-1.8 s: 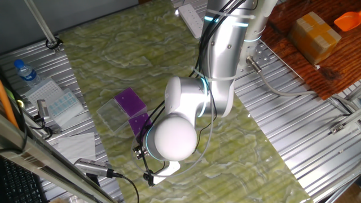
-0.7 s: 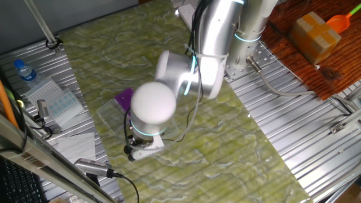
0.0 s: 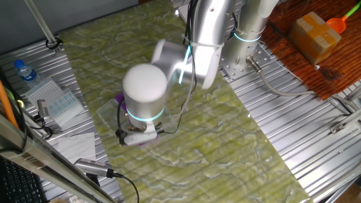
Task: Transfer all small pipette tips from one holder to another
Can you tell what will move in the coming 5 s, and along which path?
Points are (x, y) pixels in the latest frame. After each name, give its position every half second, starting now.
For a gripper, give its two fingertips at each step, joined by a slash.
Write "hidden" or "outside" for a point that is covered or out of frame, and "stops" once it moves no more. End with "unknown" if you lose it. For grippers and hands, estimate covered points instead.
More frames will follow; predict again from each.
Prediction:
orange toy shovel with green handle: (341, 22) (340, 22) (340, 22) (339, 22) (337, 22) (335, 22) (332, 21) (330, 21) (328, 20) (326, 19) (316, 15)

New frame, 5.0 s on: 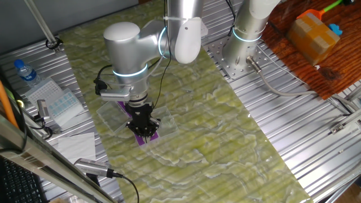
orange toy shovel with green handle: (316, 15) (316, 12) (322, 9) (330, 9) (337, 13) (343, 18) (348, 23) stops

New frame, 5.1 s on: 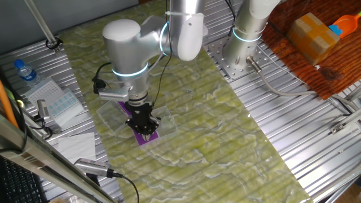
orange toy shovel with green handle: (347, 24) (342, 24) (338, 24) (334, 23) (333, 23) (334, 24) (332, 25) (330, 24) (329, 23) (328, 22) (327, 20)
gripper: (148, 139)/(148, 139) (150, 142)/(150, 142) (150, 140)/(150, 140) (150, 141)/(150, 141) (150, 140)/(150, 140) (145, 134)/(145, 134) (138, 120)/(138, 120) (133, 107)/(126, 106) (130, 100)/(125, 100) (129, 99)/(124, 98) (126, 98)/(121, 98)

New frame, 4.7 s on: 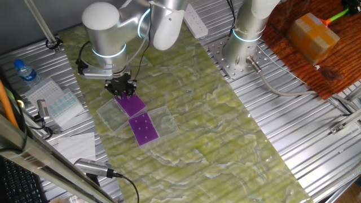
small clear pipette tip: (123, 99) (123, 99) (124, 100) (127, 102) (130, 105) (138, 113) (140, 125) (144, 131) (146, 132) (149, 132) (151, 133)
orange toy shovel with green handle: (327, 21) (327, 20) (329, 17) (332, 13) (335, 10) (340, 9) (341, 12) (341, 19) stops
small blue toy: hidden hidden (321, 17) (325, 12) (328, 6) (335, 5) (336, 7) (340, 14) stops
gripper: (127, 98)/(123, 98) (126, 98)/(121, 98) (124, 98)/(122, 98) (124, 97)/(123, 97) (130, 99)/(129, 99) (137, 112)/(136, 112) (141, 124)/(141, 124) (144, 130)/(143, 129) (146, 131)/(146, 131) (149, 132)/(148, 131) (151, 131)/(151, 131)

